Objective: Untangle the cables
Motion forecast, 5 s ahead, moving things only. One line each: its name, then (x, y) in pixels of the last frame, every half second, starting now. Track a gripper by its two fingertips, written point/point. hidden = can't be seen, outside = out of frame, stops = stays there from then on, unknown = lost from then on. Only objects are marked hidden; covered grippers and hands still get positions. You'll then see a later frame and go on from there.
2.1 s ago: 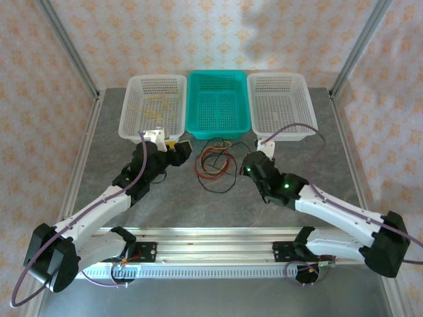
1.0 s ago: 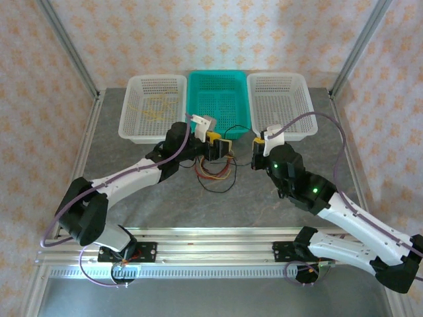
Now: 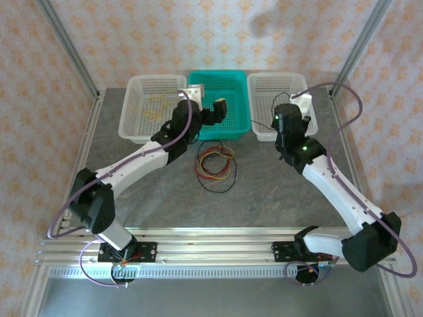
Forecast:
black cable: (276, 114) (283, 108) (281, 111) (277, 118) stops
robot's left gripper: (196, 100)/(221, 100) (212, 102)/(235, 104) (235, 110)/(257, 115) (239, 116)/(261, 122) (234, 116)/(257, 122) (216, 129)/(239, 136) (201, 144)/(224, 148) (190, 163)/(212, 161) (181, 166)/(202, 161) (176, 165)/(195, 158) (177, 163)/(197, 158)
robot's right gripper: (293, 110)/(293, 110) (303, 94)/(303, 94) (297, 92)/(297, 92) (281, 100)/(299, 108) (279, 100)/(299, 110) (270, 103)/(291, 113) (251, 135)/(271, 143) (236, 165)/(251, 170) (232, 172)/(243, 175) (231, 178)/(241, 181) (231, 180)/(240, 183)

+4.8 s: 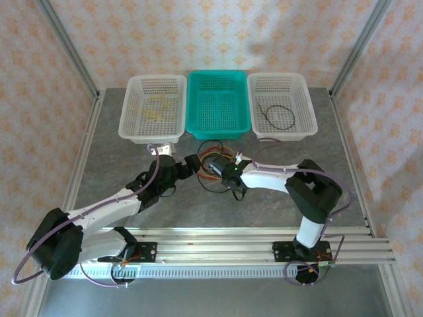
black cable: (217, 166) (217, 166) (219, 167) (226, 166) (238, 159) (250, 150) (263, 141) (278, 129) (272, 127) (269, 123) (274, 117)
black cable: (215, 164) (215, 164) (215, 164) (217, 163) (222, 161) (227, 159) (232, 158) (230, 167) (229, 170) stops
yellow cable: (217, 162) (217, 162) (217, 162) (217, 162) (219, 162) (221, 162) (223, 162) stops
robot's left gripper: (177, 163)/(196, 157) (178, 162)/(198, 157) (178, 159)/(198, 155) (183, 150)/(203, 146) (198, 141)/(218, 143) (227, 145)/(246, 151) (234, 147)/(251, 155) (228, 159)/(246, 166) (220, 155)/(239, 161) (198, 137)/(219, 137) (215, 116)/(236, 116)
robot's right gripper: (231, 179)/(240, 183) (232, 180)/(239, 183) (239, 183)/(239, 183) (247, 173)/(247, 173) (260, 157)/(260, 157) (269, 146)/(269, 146) (281, 140)/(281, 140) (297, 133)/(297, 133) (292, 129)/(292, 129) (281, 117)/(281, 117) (294, 96)/(294, 96)

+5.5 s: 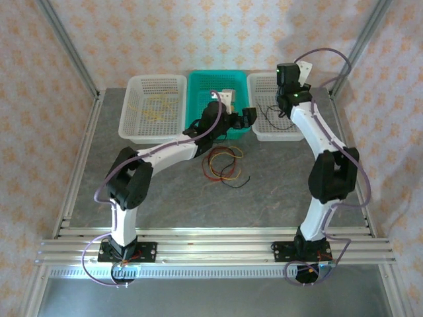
black cable: (229, 170) (229, 170) (229, 170) (229, 170) (229, 170) (229, 170) (229, 170) (228, 170) (226, 169) (228, 168) (237, 169)
yellow cable: (226, 163) (226, 163) (226, 163) (226, 163) (226, 163) (226, 163) (226, 163) (226, 162) (229, 160) (237, 157) (243, 157)
robot's left gripper: (232, 107)/(253, 108) (235, 112)/(255, 114) (226, 119)/(246, 122) (208, 140)/(229, 144) (194, 157)/(214, 158) (178, 161)/(194, 156) (174, 160)/(188, 154) (175, 160)/(189, 154) (179, 159)/(194, 155) (187, 162)/(201, 160) (210, 162)/(220, 164)
robot's right gripper: (298, 85)/(298, 85) (282, 90)/(287, 92) (279, 90)/(293, 95) (270, 104)/(287, 111) (239, 142)/(252, 146) (211, 158)/(222, 163) (209, 155)/(220, 161) (212, 154)/(218, 157) (217, 155)/(217, 155) (225, 155)/(225, 155) (235, 150)/(235, 150)

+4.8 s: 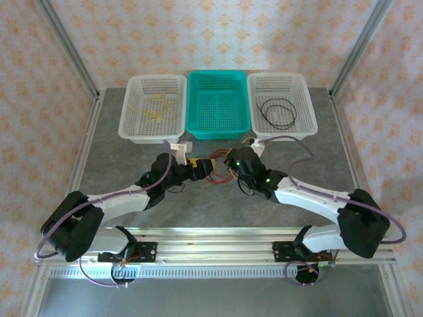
yellow cable: (241, 157) (243, 157) (243, 158) (242, 157) (237, 153) (228, 154) (224, 157) (229, 154) (230, 147) (224, 142) (223, 141)
robot's left gripper: (202, 160)/(214, 161) (218, 162)/(227, 165) (226, 164)/(234, 166) (231, 163)/(235, 165) (234, 163)/(234, 163) (225, 151)/(225, 151) (219, 158)/(220, 158) (227, 161)/(227, 161) (223, 150)/(223, 150) (217, 147)/(217, 147) (218, 147)/(218, 147)
robot's right gripper: (232, 152)/(232, 152) (236, 150)/(236, 150) (233, 150)/(233, 150) (234, 148)/(234, 148) (236, 147)/(238, 150) (252, 142)/(262, 152) (249, 149)/(262, 155) (247, 157)/(261, 162) (243, 162)/(257, 164) (229, 170)/(245, 167) (223, 171)/(233, 168)

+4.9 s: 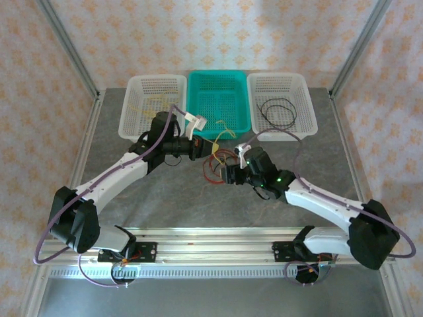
black cable: (231, 168) (230, 168) (233, 161) (237, 160) (238, 160) (239, 158) (242, 156) (245, 154) (254, 150) (263, 138) (276, 122)
yellow cable: (223, 141) (223, 142) (221, 147) (210, 135) (176, 118) (160, 110) stops
robot's left gripper: (217, 147)/(217, 147) (218, 147)/(218, 147) (216, 154)/(216, 154) (207, 146)/(207, 146) (175, 109)/(175, 109) (167, 108)/(167, 108) (165, 114)/(168, 114) (159, 112)/(176, 114) (173, 115)/(190, 118) (198, 152)/(214, 157) (214, 147)/(230, 151)
robot's right gripper: (223, 171)/(235, 167) (225, 169)/(227, 168) (236, 158)/(236, 158) (240, 155)/(240, 156) (240, 155)/(240, 155) (242, 154)/(243, 154) (249, 150)/(249, 150) (251, 149)/(251, 149) (257, 141)/(257, 141) (267, 129)/(267, 129) (280, 109)/(280, 109)

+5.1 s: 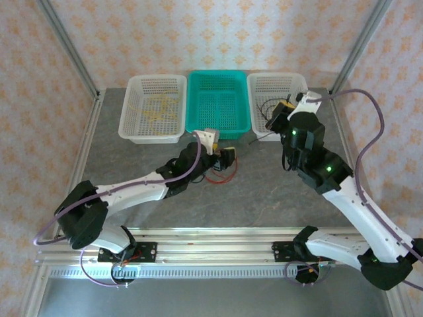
black cable: (278, 120) (284, 100) (291, 95) (288, 96) (275, 108) (272, 111) stops
robot's left gripper: (217, 144)/(233, 149) (231, 127)/(248, 131) (234, 118)/(250, 121) (237, 110)/(253, 112) (237, 117)/(253, 119) (223, 123)/(239, 126) (199, 144)/(214, 146) (185, 161)/(198, 160) (182, 165)/(193, 161) stops
robot's right gripper: (282, 103)/(282, 103) (294, 78)/(294, 78) (301, 67)/(301, 67) (298, 65)/(298, 65) (282, 79)/(293, 84) (275, 90)/(292, 97) (247, 116)/(270, 124) (230, 147)/(252, 154) (233, 161)/(245, 164) (232, 165)/(242, 168) (235, 167)/(241, 168)

